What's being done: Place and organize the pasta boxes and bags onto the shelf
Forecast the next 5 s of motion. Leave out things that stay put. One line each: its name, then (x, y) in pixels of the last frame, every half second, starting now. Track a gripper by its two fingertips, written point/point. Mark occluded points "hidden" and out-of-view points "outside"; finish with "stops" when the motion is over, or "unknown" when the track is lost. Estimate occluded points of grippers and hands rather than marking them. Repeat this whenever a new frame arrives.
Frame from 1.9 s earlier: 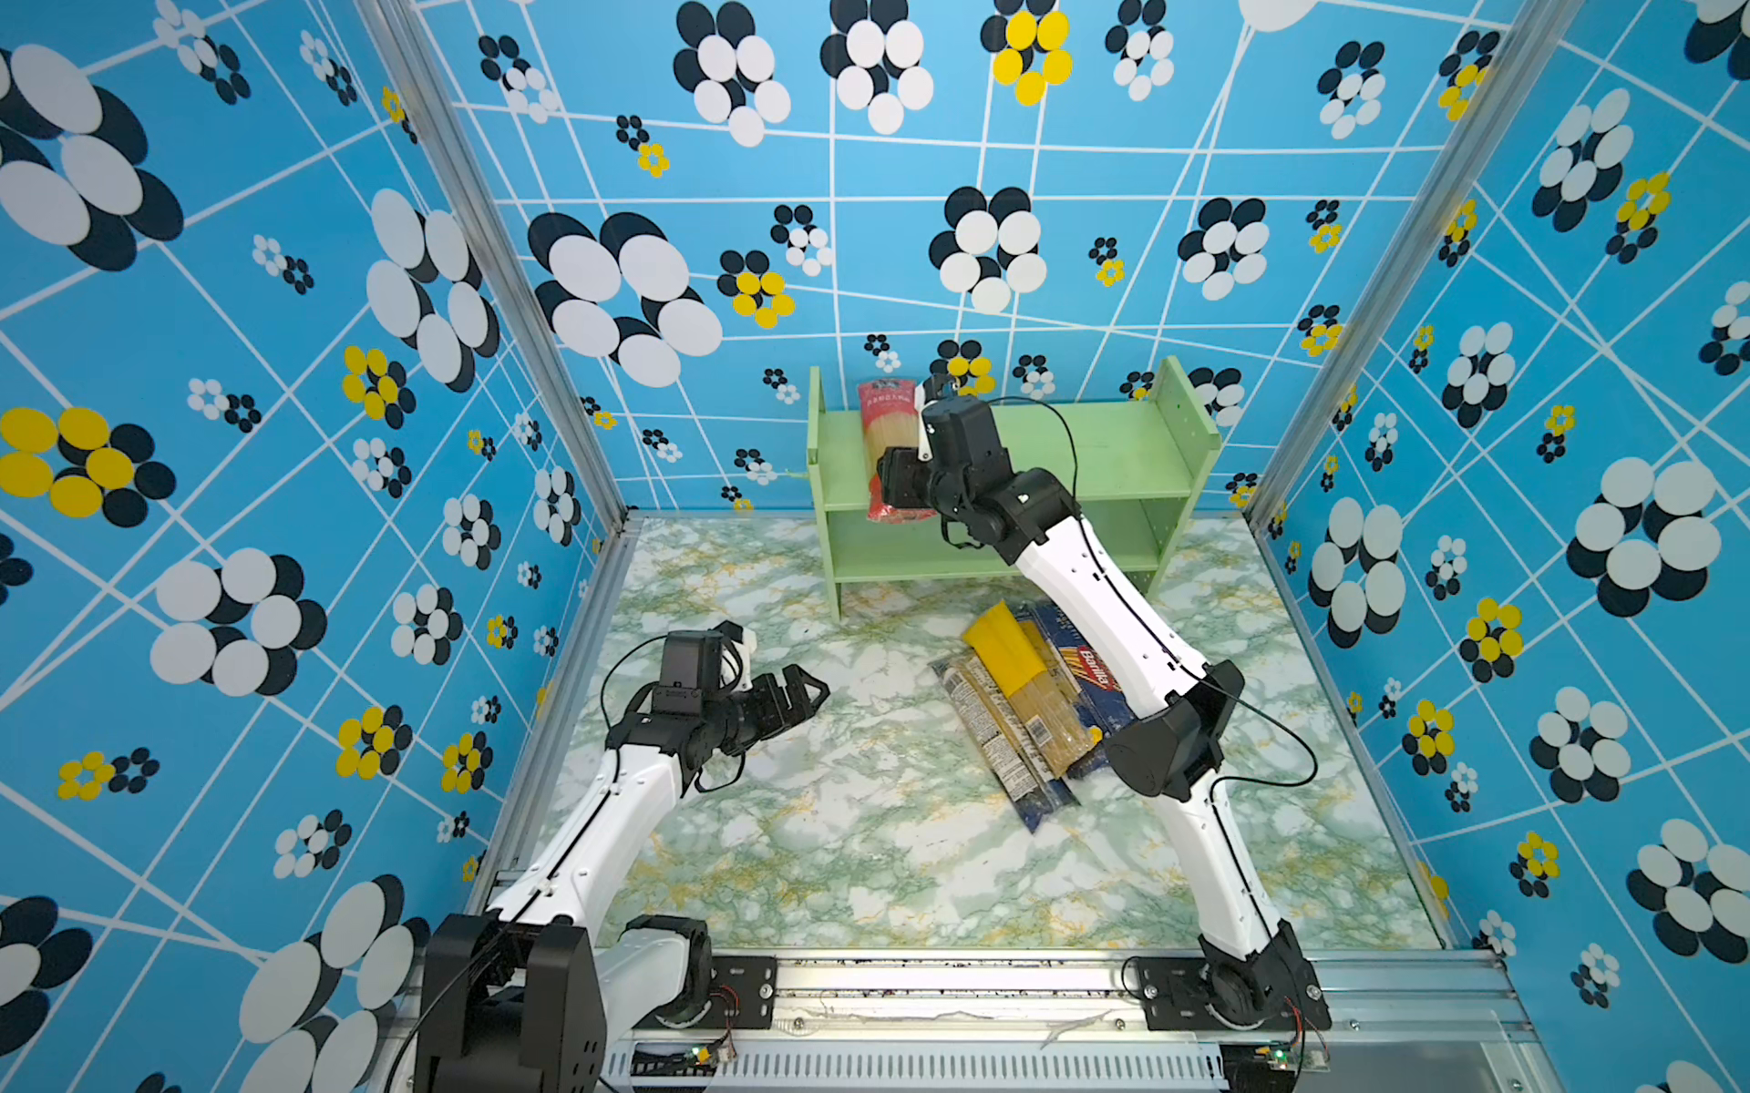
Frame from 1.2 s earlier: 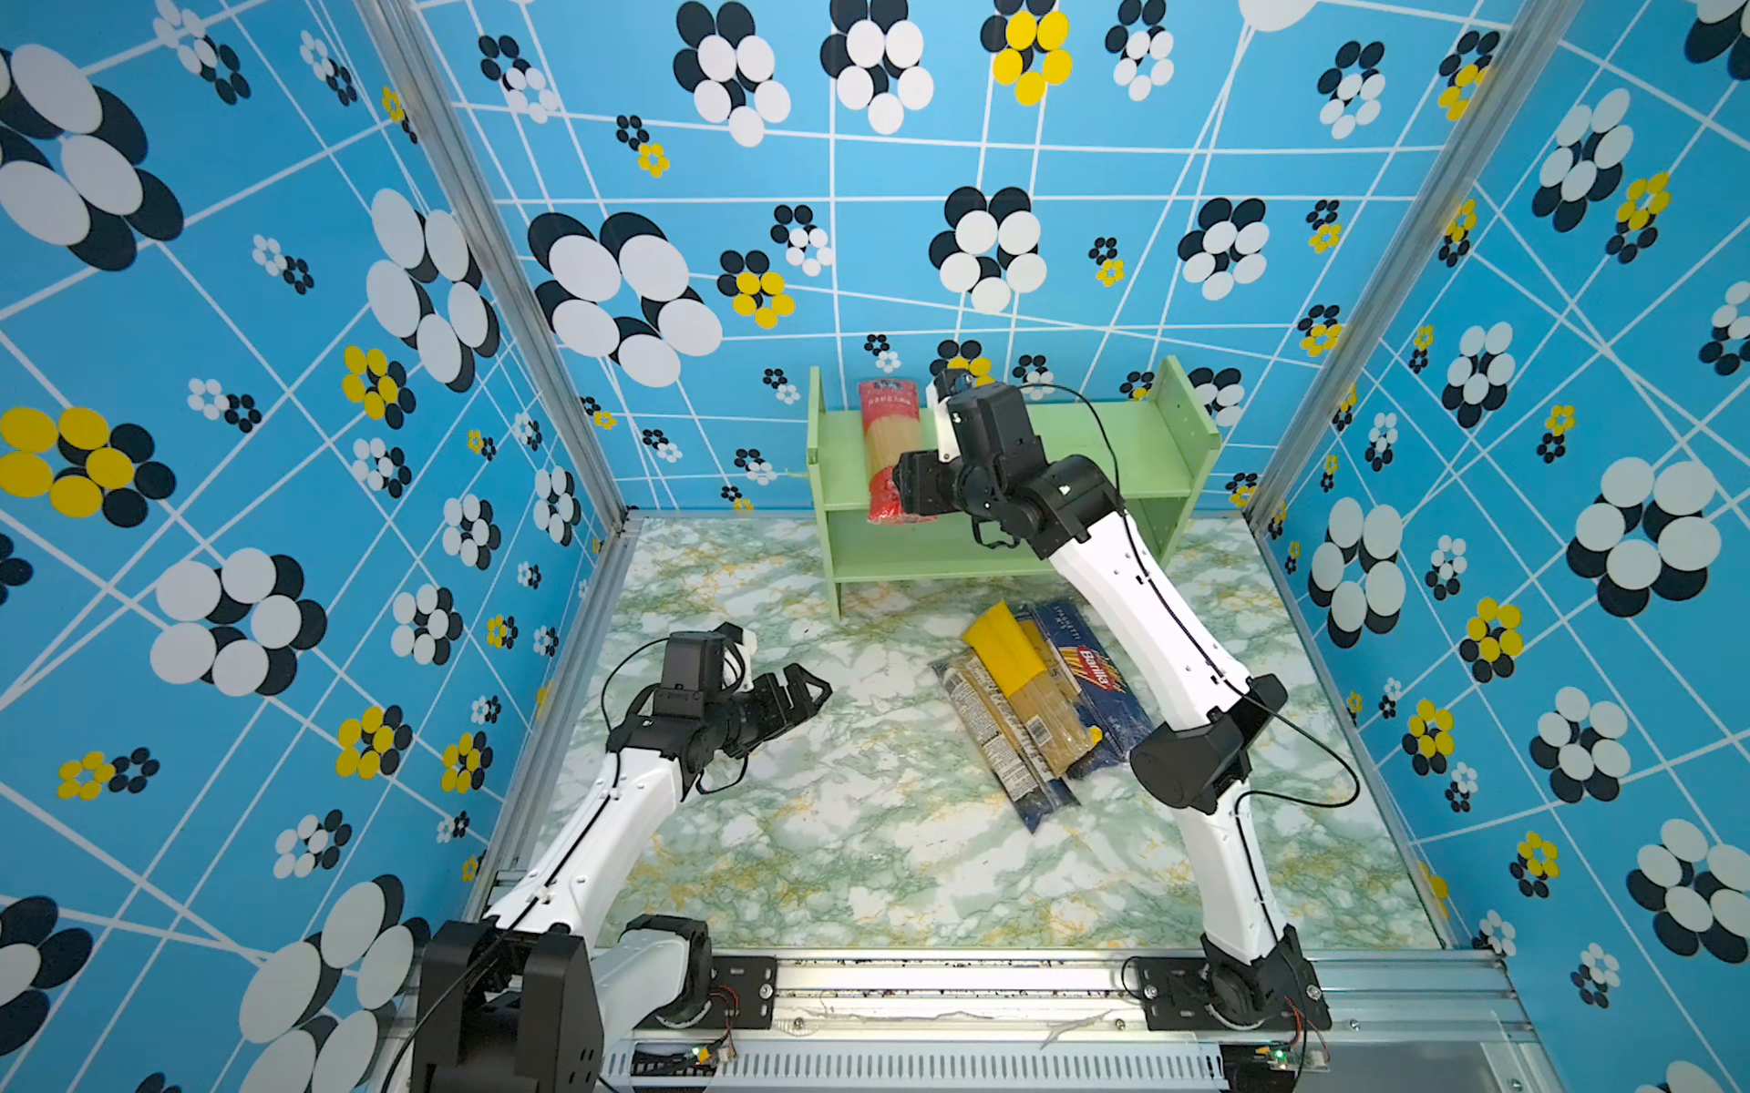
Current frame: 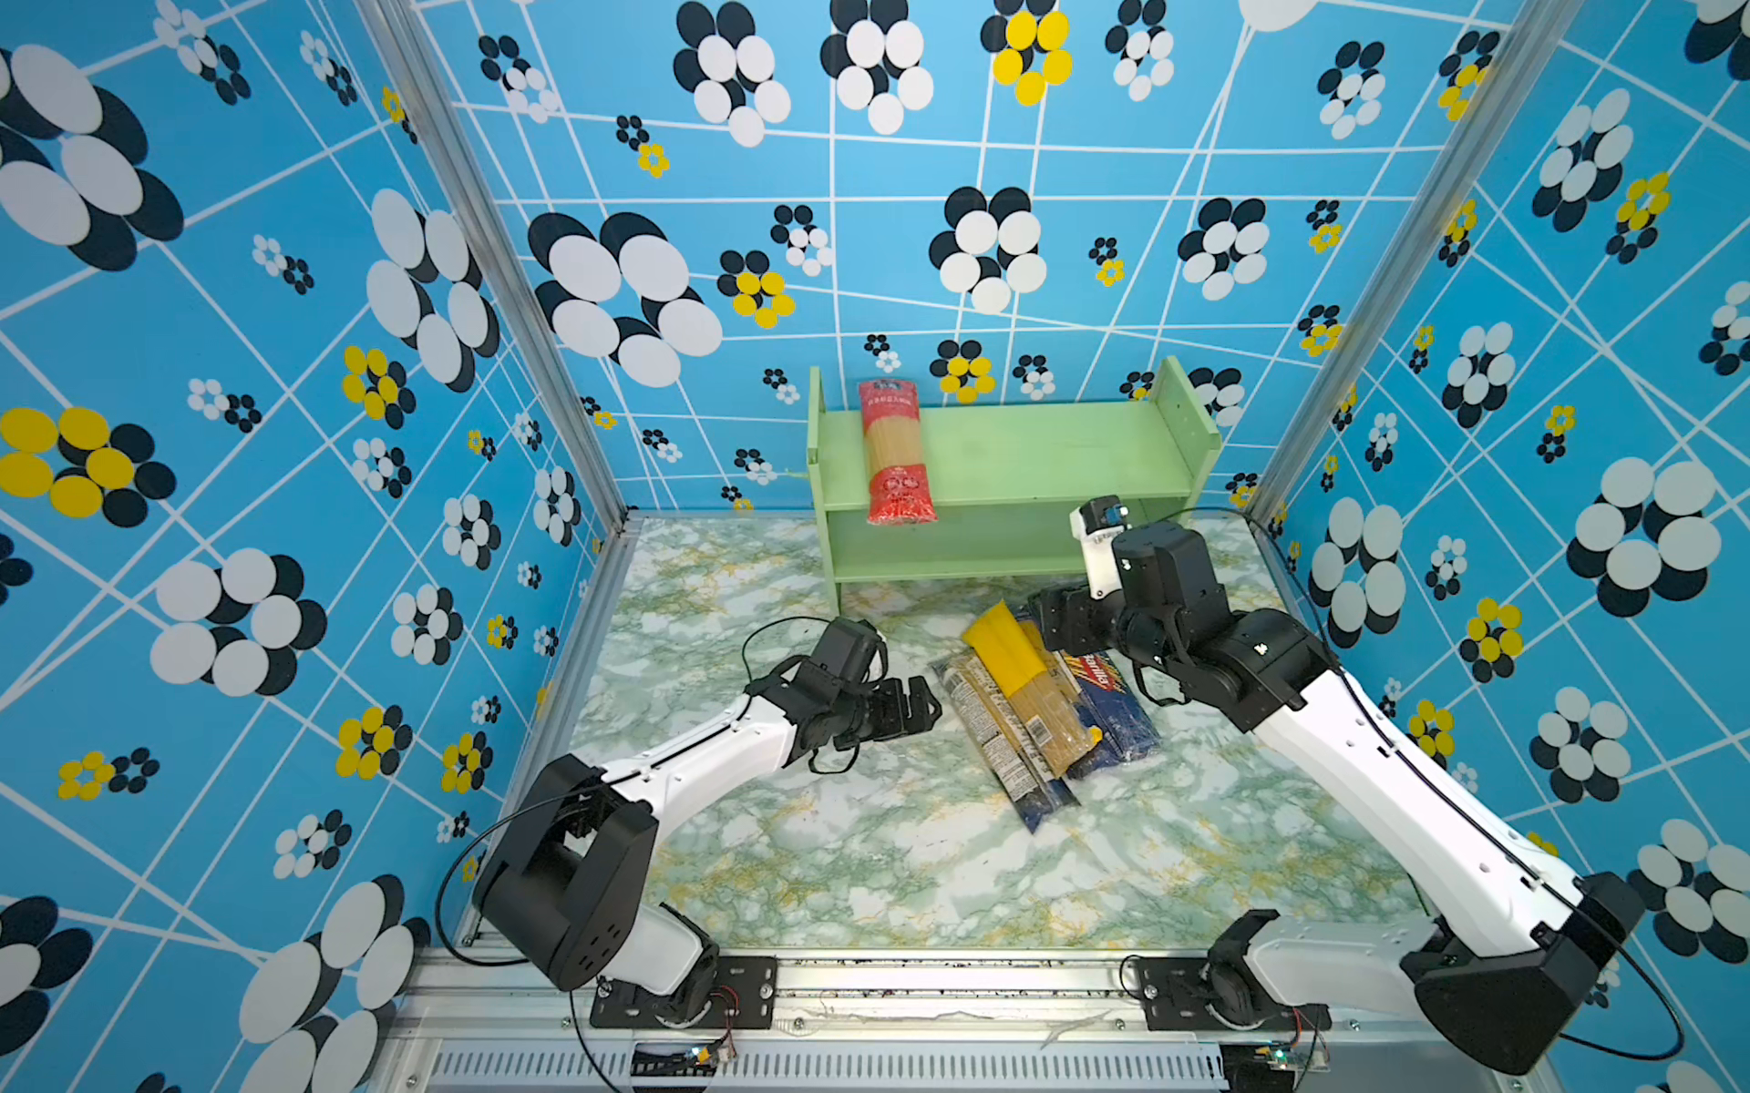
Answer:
robot's left gripper: (882, 727)/(940, 711) (924, 730)/(985, 717) (974, 750)/(1037, 742) (990, 788)/(1057, 785) (983, 785)/(1052, 779) (995, 785)/(1063, 773) (974, 787)/(1041, 774) (954, 784)/(1018, 768) (953, 785)/(1021, 775) (931, 777)/(998, 766) (906, 771)/(970, 757)
robot's right gripper: (1031, 600)/(1089, 587) (1067, 653)/(1126, 649) (1071, 680)/(1128, 681) (1070, 691)/(1126, 691) (1069, 694)/(1124, 694) (1076, 689)/(1130, 694) (1079, 696)/(1133, 702) (1075, 697)/(1128, 704) (1070, 729)/(1119, 735) (1060, 760)/(1117, 759) (1059, 776)/(1118, 773)

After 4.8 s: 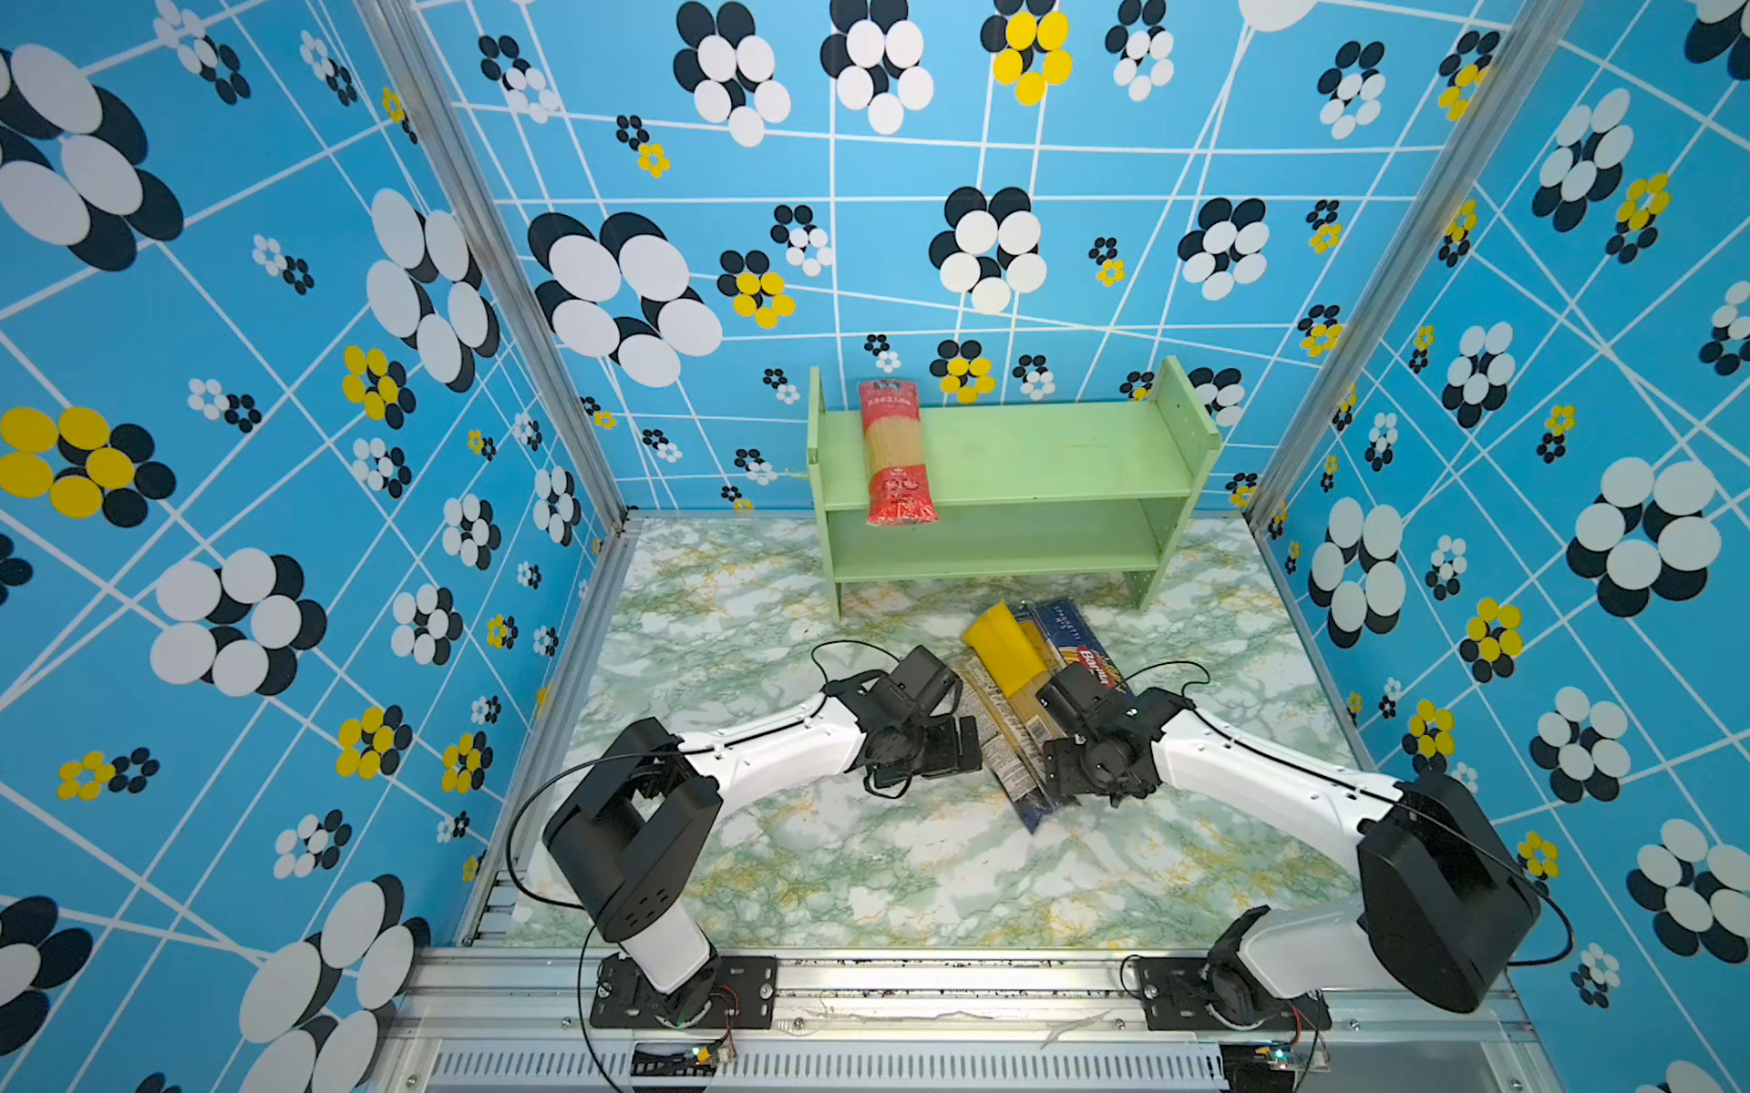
clear spaghetti bag with dark blue ends: (995, 738) (991, 738) (980, 738) (969, 734) (964, 732) (962, 732) (962, 732) (962, 732) (960, 730) (941, 721) (935, 719)
robot's left gripper: (915, 772)/(980, 759) (903, 771)/(966, 755) (898, 776)/(962, 760) (897, 776)/(961, 760) (925, 774)/(990, 760) (931, 785)/(1000, 778) (926, 778)/(995, 779) (935, 785)/(1004, 785) (929, 783)/(998, 784) (891, 775)/(959, 774) (890, 773)/(957, 773)
robot's right gripper: (1057, 777)/(1115, 774) (1060, 776)/(1117, 772) (1036, 777)/(1092, 770) (998, 771)/(1053, 766) (1010, 746)/(1068, 745) (1045, 732)/(1104, 735) (1057, 740)/(1116, 743) stops

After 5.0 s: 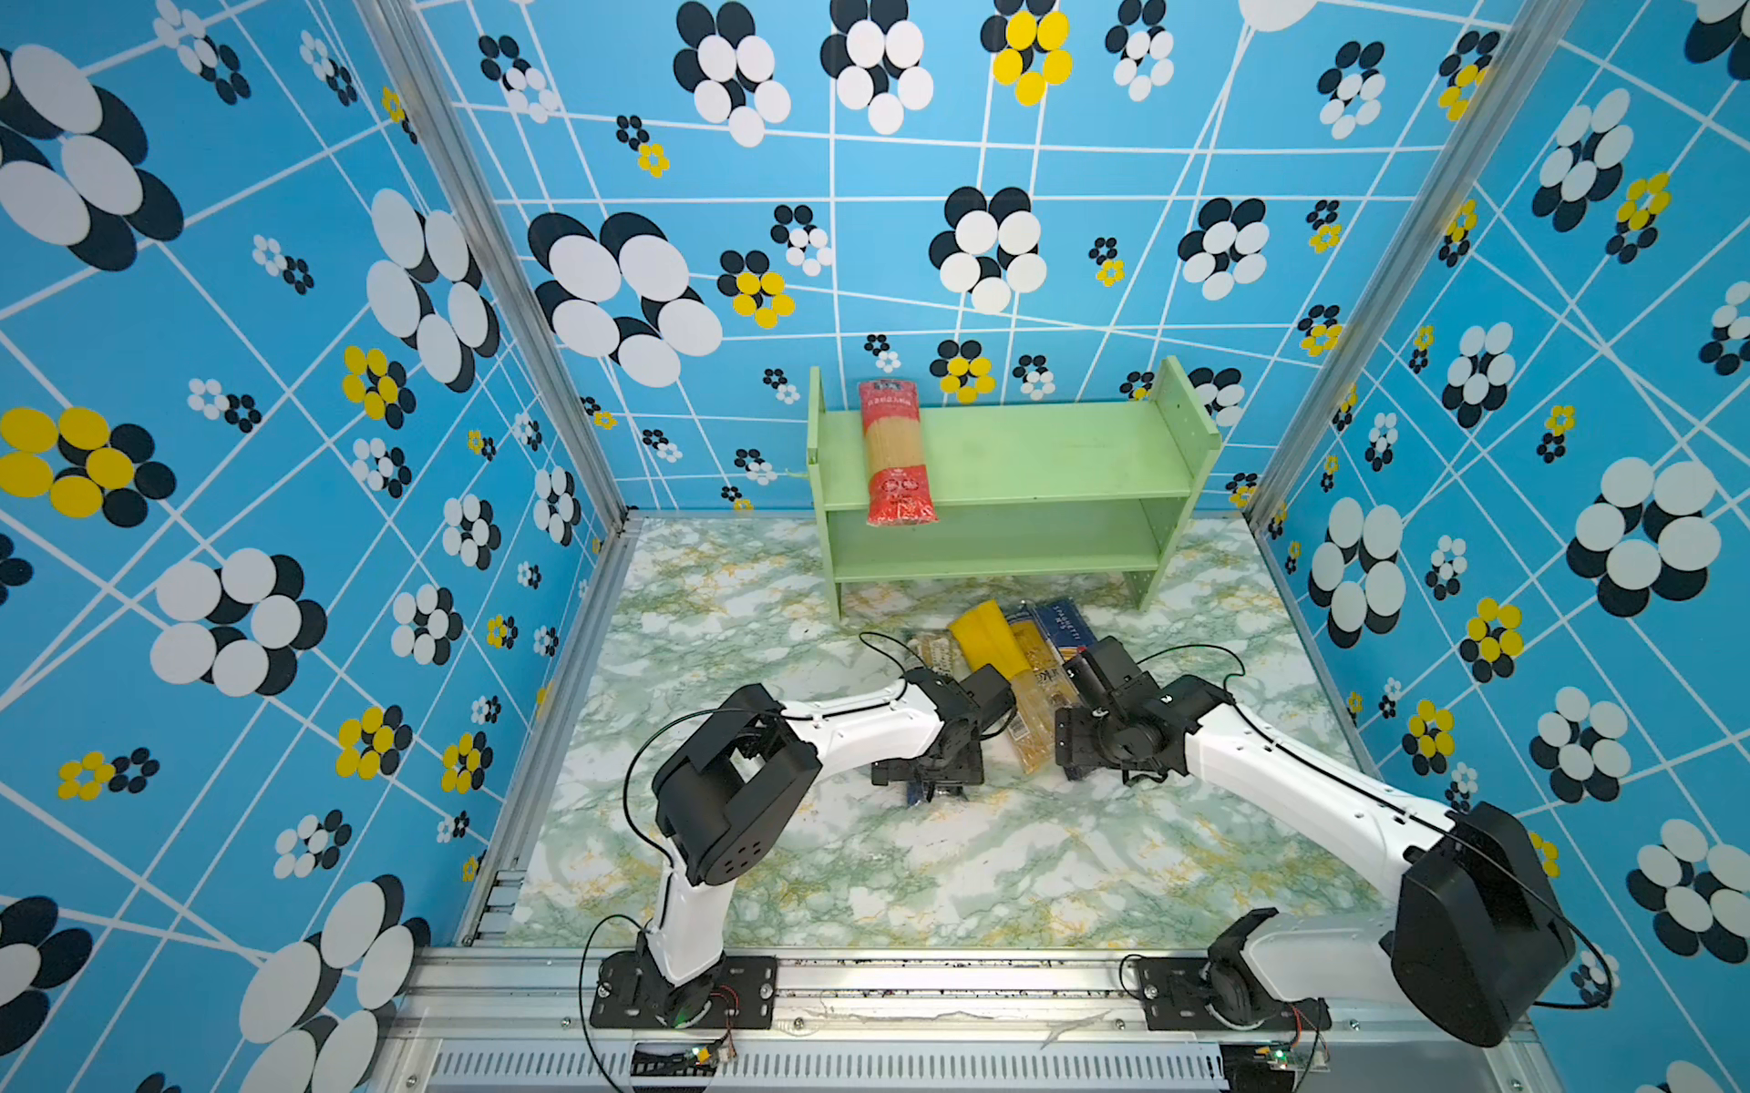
clear spaghetti bag with dark blue ends: (935, 719) (937, 721) (938, 721) (938, 721) (935, 719) (932, 716) (930, 716) (927, 716) (924, 716) (954, 689) (965, 675)
robot's left gripper: (889, 773)/(957, 773) (904, 779)/(972, 781) (910, 783)/(979, 783) (909, 783)/(968, 779) (920, 778)/(952, 775) (921, 777)/(951, 774) (921, 777)/(951, 776) (909, 784)/(938, 785) (902, 777)/(932, 779) (918, 744)/(946, 745) (913, 739)/(942, 739)

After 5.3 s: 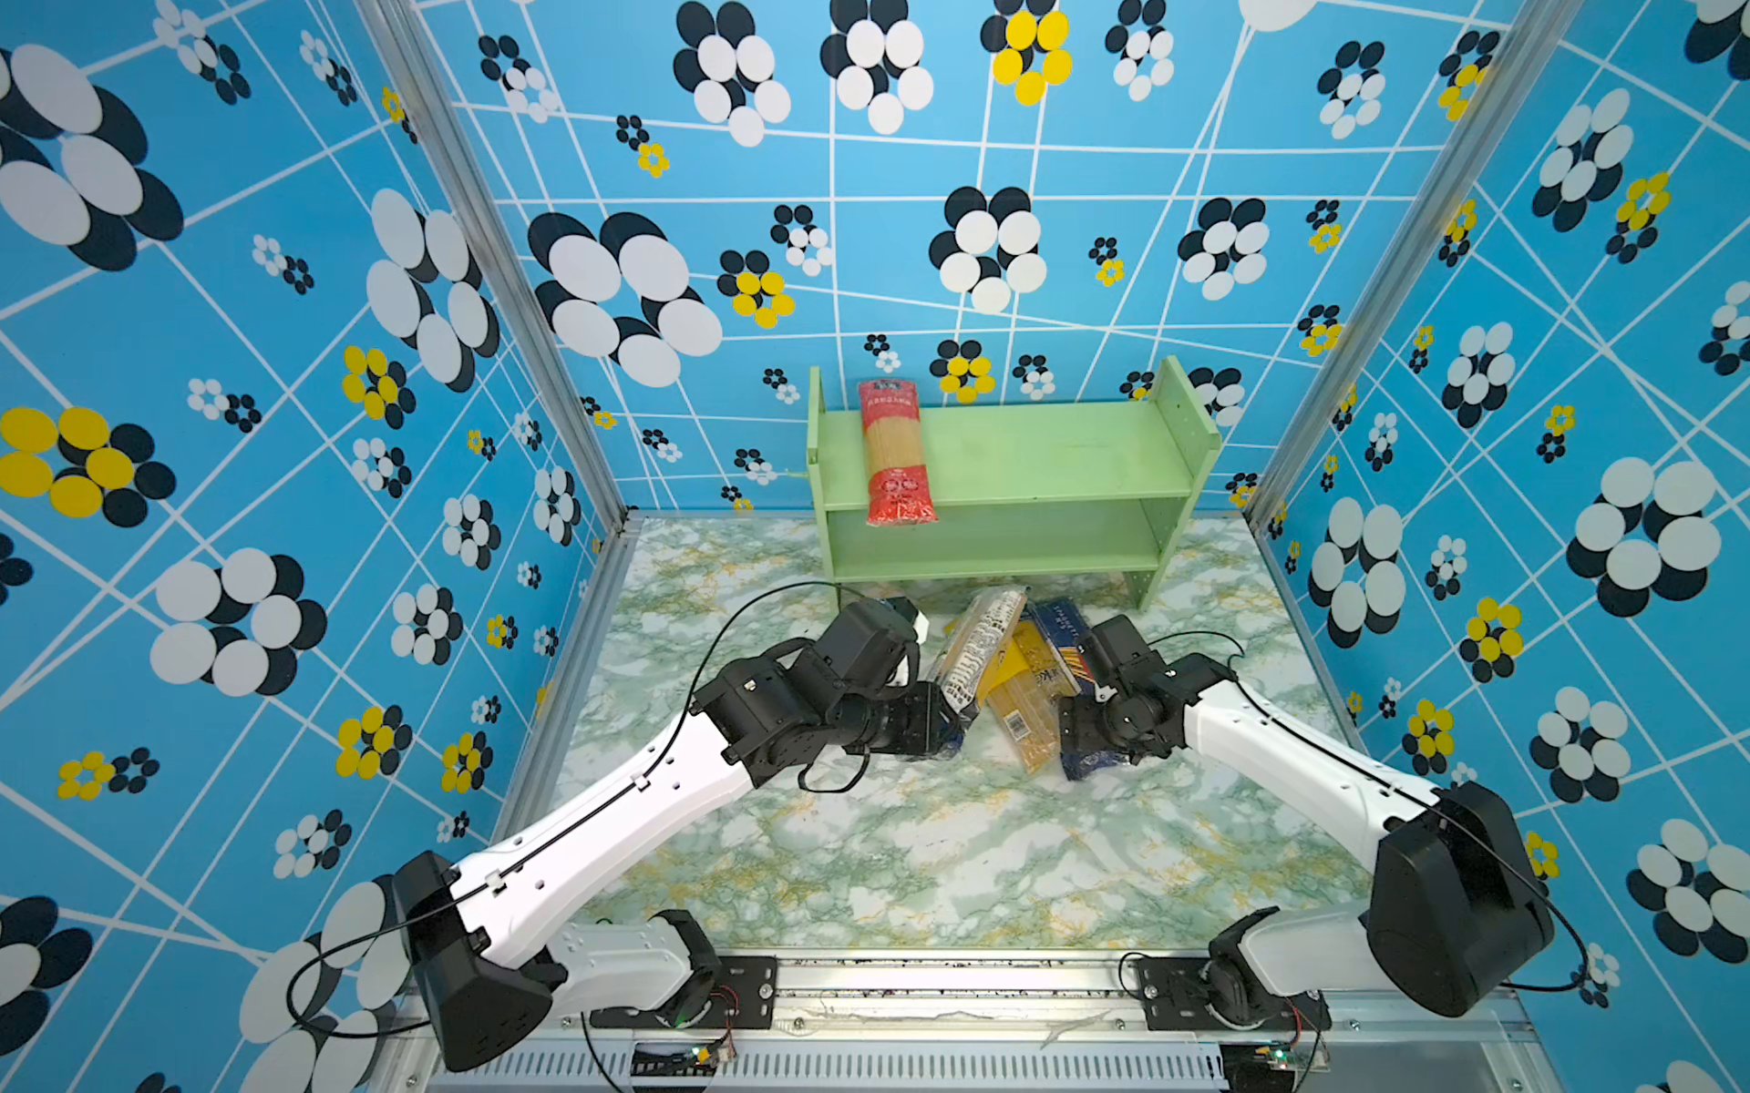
clear spaghetti bag with dark blue ends: (971, 667) (1023, 585) (1034, 468) (1004, 427) (992, 429) (1001, 421) (1006, 432) (1007, 432) (1001, 432) (1002, 434) (1010, 443)
robot's left gripper: (929, 722)/(958, 722) (979, 646)/(1007, 646) (1014, 524)/(1043, 520) (978, 483)/(1003, 474) (984, 479)/(1009, 470) stops

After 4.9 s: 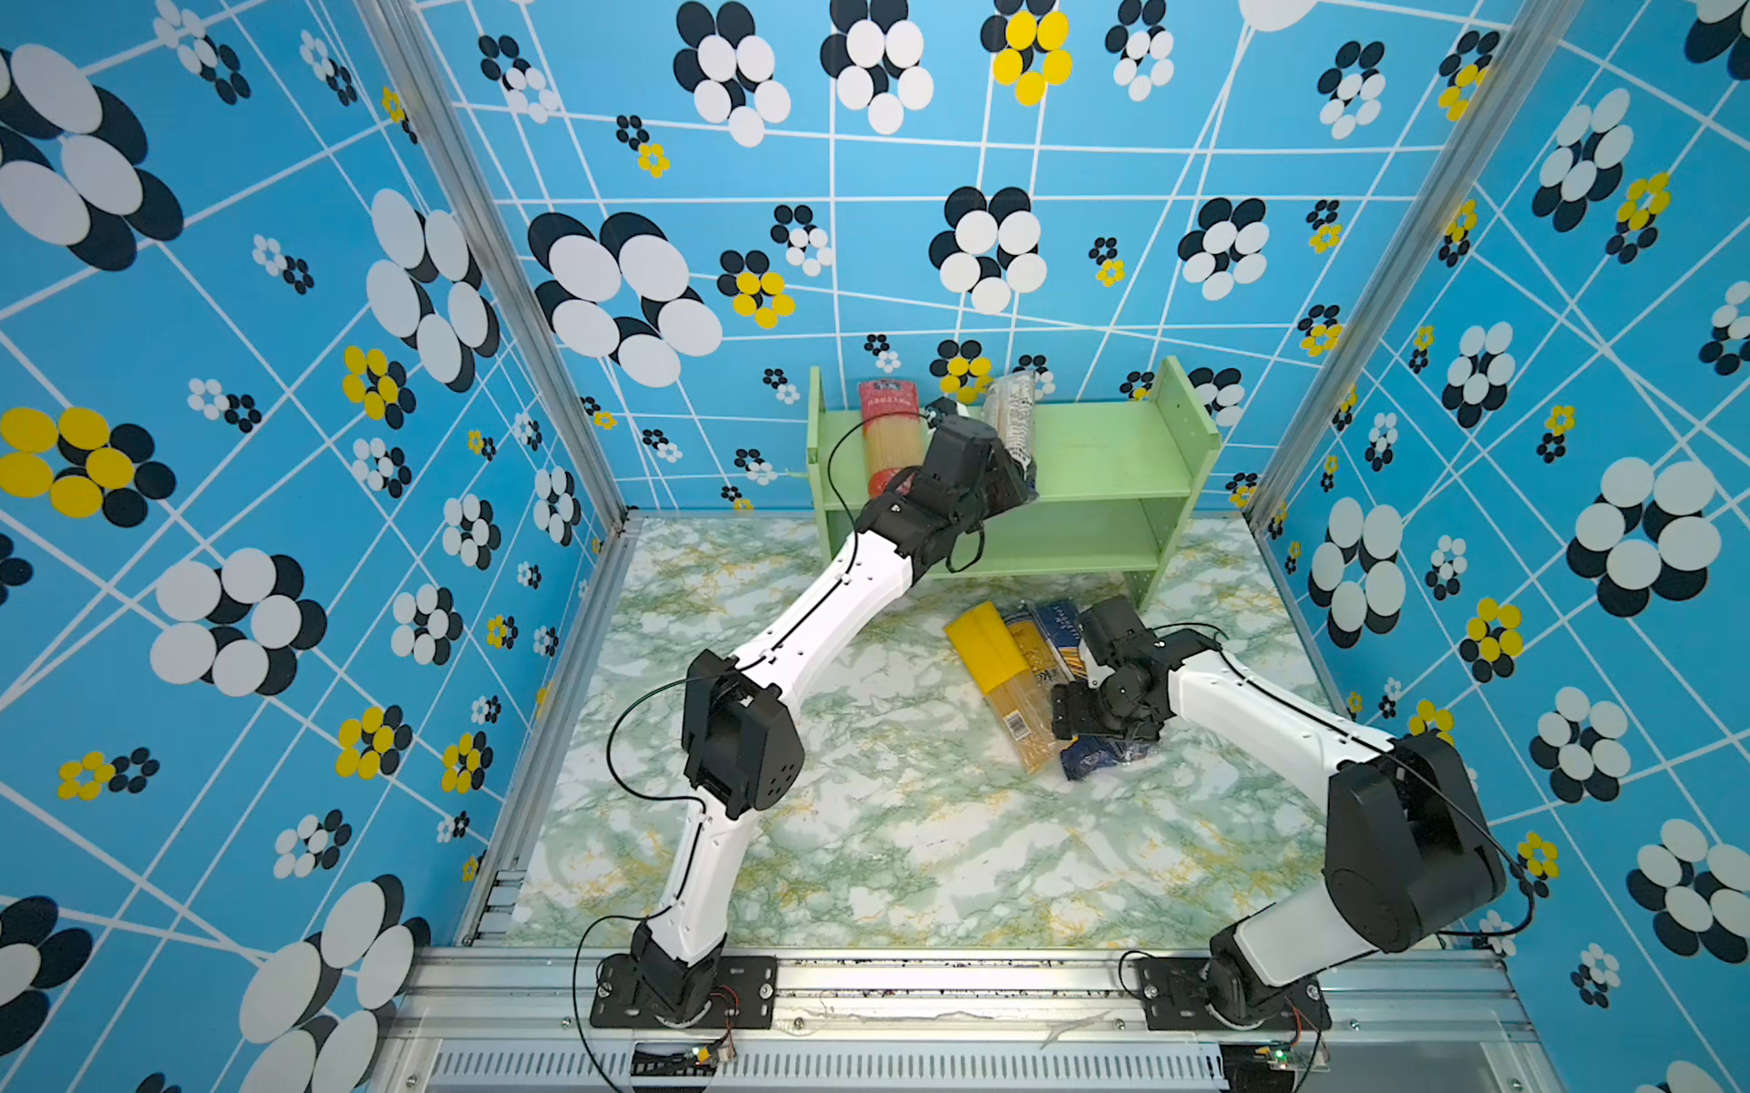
robot's left gripper: (991, 481)/(1022, 467) (990, 480)/(1023, 465) (990, 477)/(1027, 460) (983, 476)/(1044, 449) (1003, 457)/(1065, 436) (962, 491)/(1028, 481) (901, 624)/(963, 619) (880, 672)/(941, 665) (874, 703)/(933, 697) (857, 720)/(917, 713) (850, 724)/(908, 714)
robot's right gripper: (1054, 728)/(1111, 730) (1054, 728)/(1111, 731) (1054, 729)/(1111, 731) (1056, 727)/(1113, 729) (1066, 717)/(1124, 718) (1071, 712)/(1131, 713) (1076, 705)/(1136, 706) (1077, 699)/(1137, 701) (1069, 701)/(1128, 700) (1054, 695)/(1112, 691) (1038, 701)/(1094, 692)

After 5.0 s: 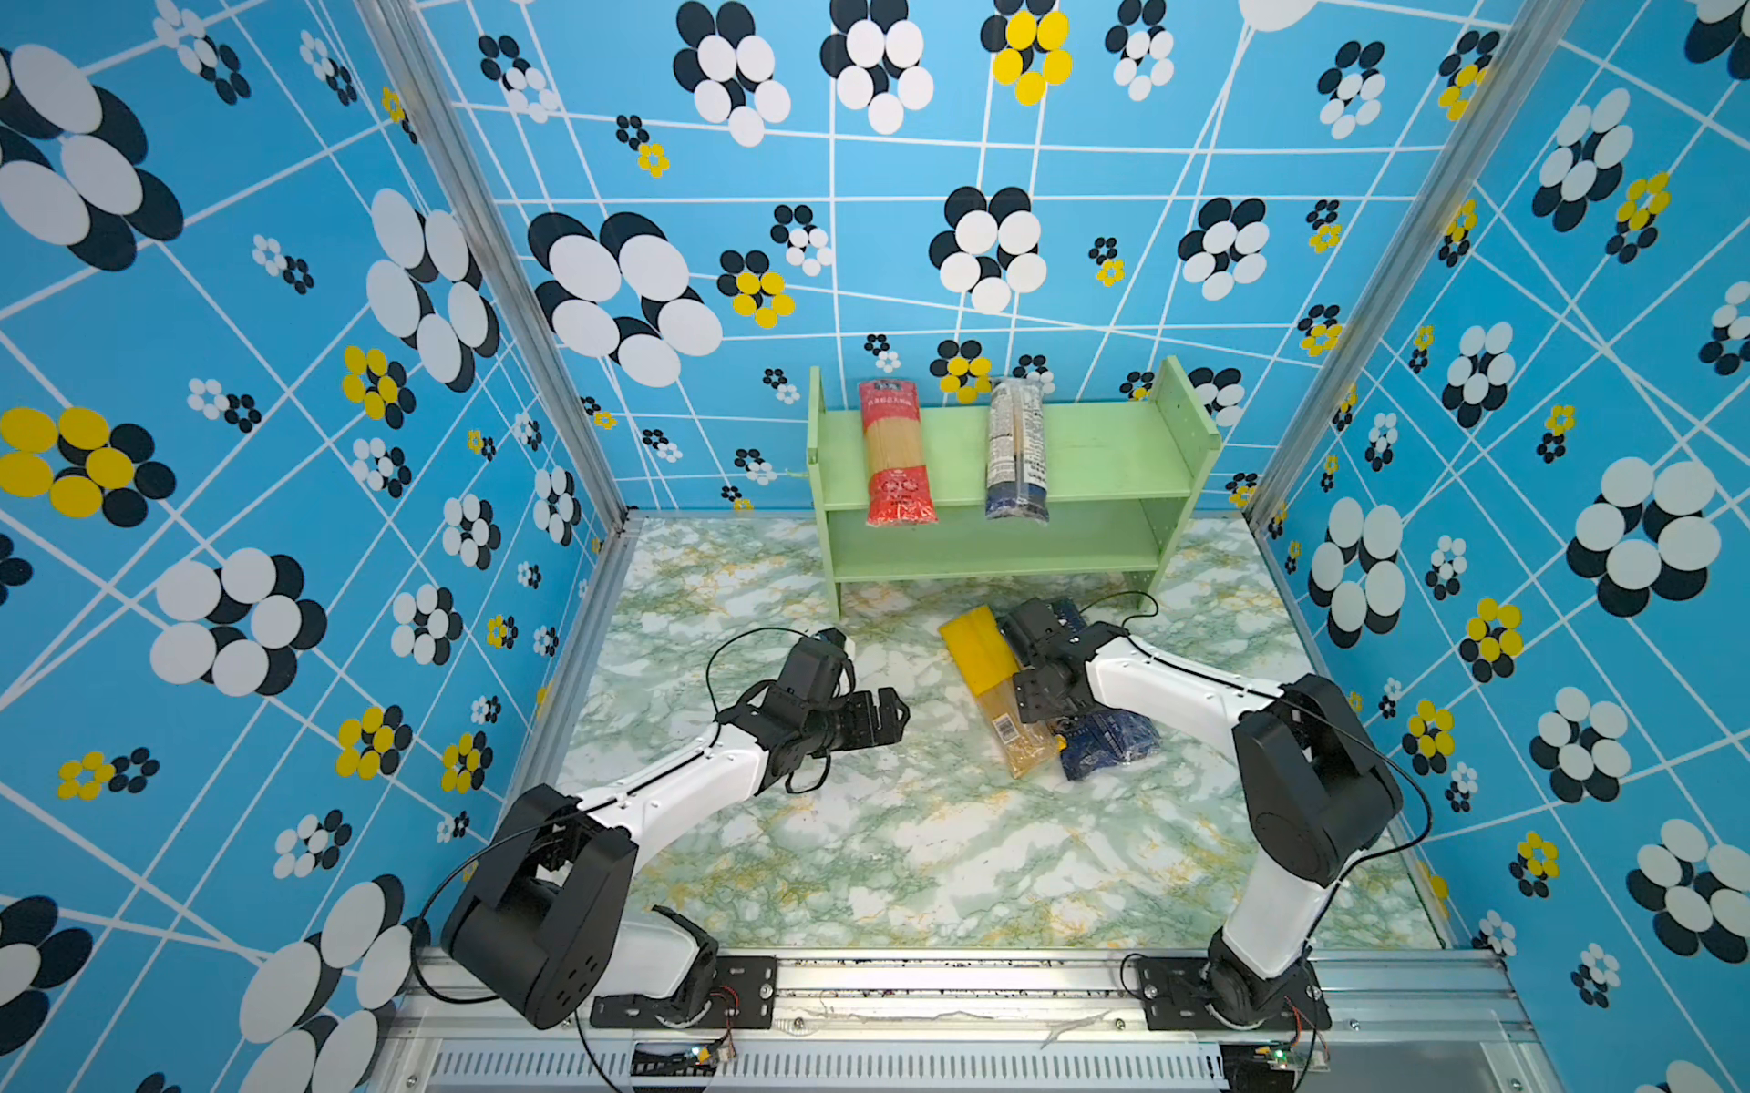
robot's right gripper: (1036, 702)/(1092, 693) (1018, 709)/(1074, 698) (999, 711)/(1064, 702) (983, 731)/(1045, 721) (975, 747)/(1036, 733) (963, 750)/(1022, 734) (961, 753)/(1020, 738) (967, 752)/(1021, 737) (967, 748)/(1015, 735) stops

